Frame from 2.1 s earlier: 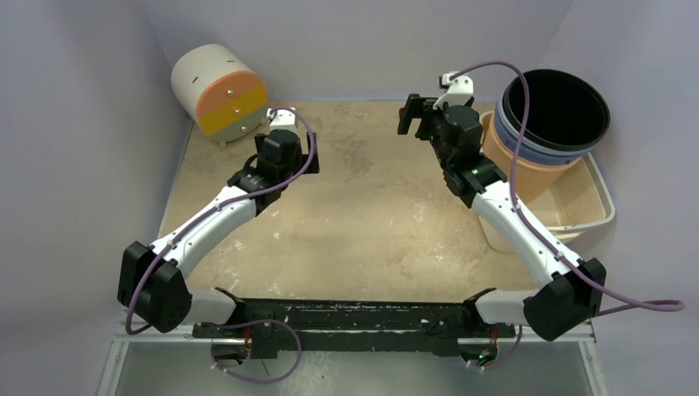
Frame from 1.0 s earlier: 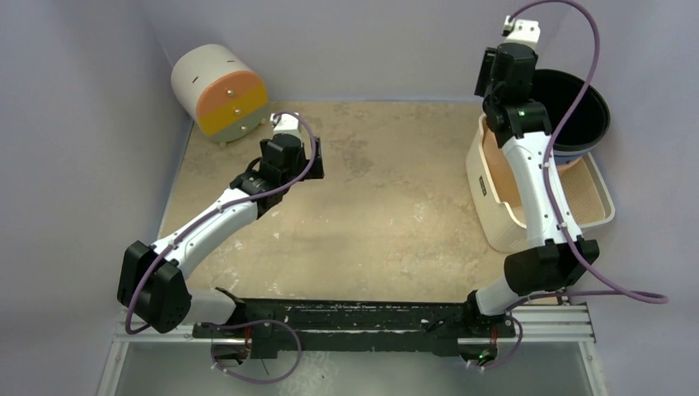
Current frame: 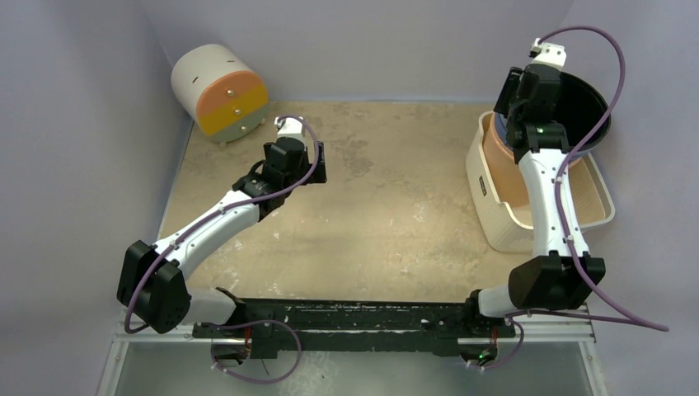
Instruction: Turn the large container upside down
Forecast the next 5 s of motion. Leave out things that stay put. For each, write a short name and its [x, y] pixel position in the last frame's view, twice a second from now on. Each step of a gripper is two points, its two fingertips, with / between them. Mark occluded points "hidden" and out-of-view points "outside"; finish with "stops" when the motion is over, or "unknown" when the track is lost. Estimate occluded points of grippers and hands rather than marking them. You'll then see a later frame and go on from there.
black bucket: [540, 133] [540, 133] [540, 134] [541, 135] [547, 133] [554, 130] [567, 111] [570, 66] [436, 91] [329, 146] [270, 163]
robot's left gripper: [291, 167]/[323, 167] [292, 167]/[324, 167] [292, 168]/[324, 168] [291, 169]/[324, 169] [292, 170]/[324, 171] [292, 170]/[324, 171] [291, 172]/[323, 173] [268, 147]/[304, 145] [219, 131]/[260, 120] [212, 126]/[253, 113] [201, 113]/[244, 99]
robot's right gripper: [509, 97]/[528, 101] [507, 96]/[526, 100] [502, 99]/[516, 102] [504, 96]/[522, 100] [508, 97]/[519, 100] [514, 97]/[514, 97] [544, 77]/[545, 77] [584, 38]/[585, 38] [451, 79]/[451, 79] [346, 121]/[347, 121] [291, 137]/[291, 137]

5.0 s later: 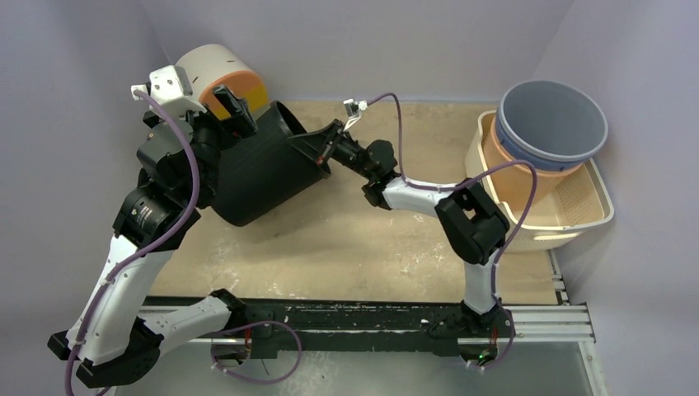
black bucket: [265, 164] [253, 185] [267, 170] [290, 156] [299, 162] [305, 164] [306, 164] [284, 161] [243, 151] [204, 151] [196, 151]
robot's left gripper: [201, 113]/[244, 99] [204, 113]/[247, 99] [205, 114]/[248, 101] [206, 116]/[249, 103] [213, 121]/[255, 110] [214, 124]/[257, 113] [217, 126]/[259, 115] [217, 126]/[260, 116] [223, 130]/[265, 122] [225, 133]/[266, 126] [232, 134]/[273, 128]
robot's right gripper: [289, 137]/[289, 137] [282, 153]/[282, 153] [317, 148]/[317, 149] [346, 159]/[345, 161] [348, 170]/[350, 177] [350, 165]/[361, 174] [350, 177]/[369, 182] [326, 187]/[347, 187] [277, 171]/[295, 168] [238, 192]/[252, 183] [247, 206]/[260, 195]

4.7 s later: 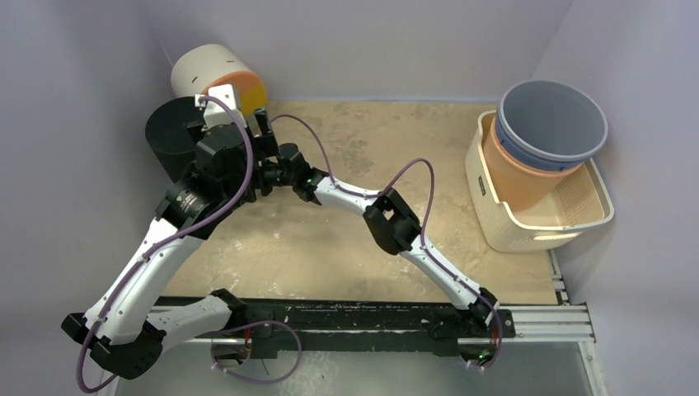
black bucket: [197, 151] [195, 151] [194, 151] [187, 153] [177, 154] stops
grey bucket: [541, 138] [541, 138] [541, 138] [541, 138] [541, 138] [541, 138] [541, 138] [541, 138] [556, 137] [582, 122] [572, 86]
robot's left gripper: [226, 135]/[267, 127] [239, 134]/[279, 129] [255, 158]/[288, 149] [230, 164]/[259, 149] [228, 166]/[256, 151] [265, 151]/[297, 144] [280, 165]/[312, 161] [281, 166]/[314, 163] [281, 167]/[313, 165] [281, 169]/[313, 167] [270, 147]/[305, 144]
robot's right gripper: [233, 197]/[245, 187] [270, 195]/[289, 185] [335, 143]/[364, 139] [372, 121]/[407, 117] [425, 104]/[465, 107] [482, 101]/[522, 111] [498, 109]/[523, 115] [501, 111]/[515, 114] [516, 112]/[516, 112] [542, 80]/[542, 80] [590, 27]/[591, 28]

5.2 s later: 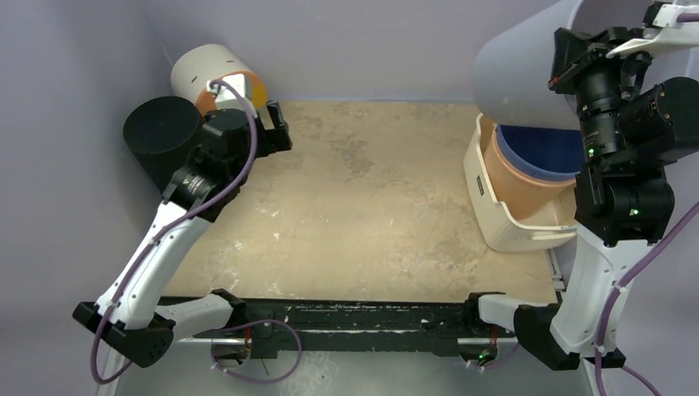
grey bucket: [559, 68] [457, 80] [358, 122] [290, 167] [261, 199] [291, 197] [312, 186] [310, 183] [308, 189] [262, 201] [202, 239]
robot's left gripper: [248, 130]/[286, 125] [200, 122]/[241, 110] [203, 123]/[243, 110] [198, 119]/[239, 105] [196, 118]/[237, 104] [201, 116]/[242, 103] [206, 119]/[247, 107] [215, 123]/[256, 112] [223, 122]/[264, 113] stops
robot's right gripper: [567, 26]/[567, 26] [488, 47]/[489, 46] [347, 111]/[348, 111] [287, 146]/[287, 146] [291, 173]/[291, 173] [352, 164]/[352, 165] [364, 200]/[364, 200] [359, 163]/[372, 168] [354, 188]/[381, 191] [304, 194]/[331, 188] [240, 209]/[264, 198]

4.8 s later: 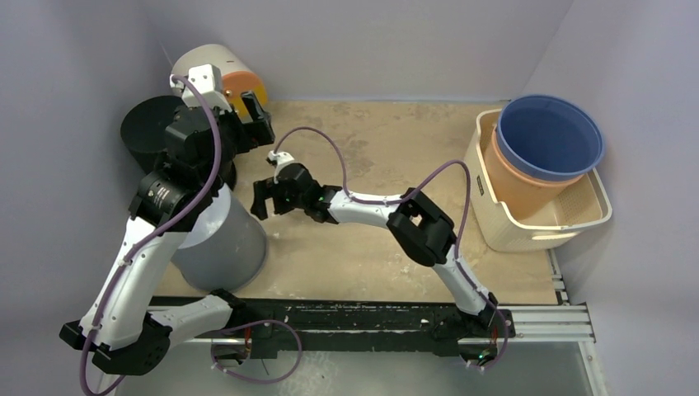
grey bucket: [210, 237] [187, 244] [187, 244] [186, 244] [165, 242] stops
robot's left gripper: [228, 122]/[268, 114] [226, 125]/[267, 118] [227, 125]/[268, 118] [231, 125]/[272, 118] [228, 126]/[269, 120] [225, 128]/[266, 120] [222, 134]/[262, 126] [229, 140]/[269, 133] [233, 145]/[272, 140] stops
robot's right gripper: [254, 209]/[279, 199] [230, 216]/[254, 205] [274, 221]/[299, 210] [246, 244]/[267, 227] [219, 242]/[236, 227] [256, 223]/[278, 208] [360, 137]/[393, 134] [466, 97]/[502, 106] [496, 122]/[527, 131] [497, 129]/[511, 133] [506, 132]/[507, 132]

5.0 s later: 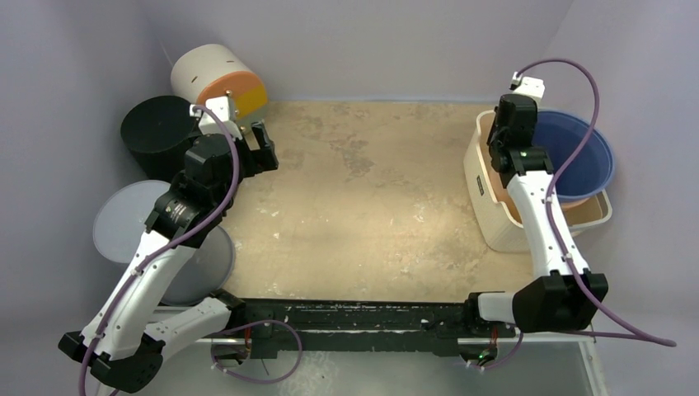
blue bucket: [549, 163] [562, 141] [578, 94] [457, 84] [346, 147] [315, 171] [294, 190] [294, 190] [303, 190] [317, 190] [328, 183]
orange bucket: [538, 171] [537, 147] [548, 99] [434, 93] [332, 163] [300, 182] [280, 200] [280, 200] [290, 200] [304, 200] [315, 190]
cream plastic basket: [535, 183] [519, 179] stops
robot's left gripper: [233, 148]/[272, 142] [231, 148]/[270, 142] [228, 149]/[267, 142] [215, 141]/[256, 133] [217, 139]/[257, 131] [231, 142]/[270, 134] [265, 148]/[300, 142] [277, 155]/[311, 149] [276, 158]/[309, 151] [275, 165]/[306, 157] [268, 170]/[300, 161]
robot's right gripper: [507, 132]/[508, 132] [539, 94]/[540, 94] [561, 58]/[562, 58] [474, 52]/[475, 52] [349, 117]/[349, 117] [332, 147]/[332, 146] [325, 166]/[325, 166] [325, 167]/[325, 167] [328, 170]/[328, 170] [340, 164]/[341, 163] [366, 149]/[366, 149]

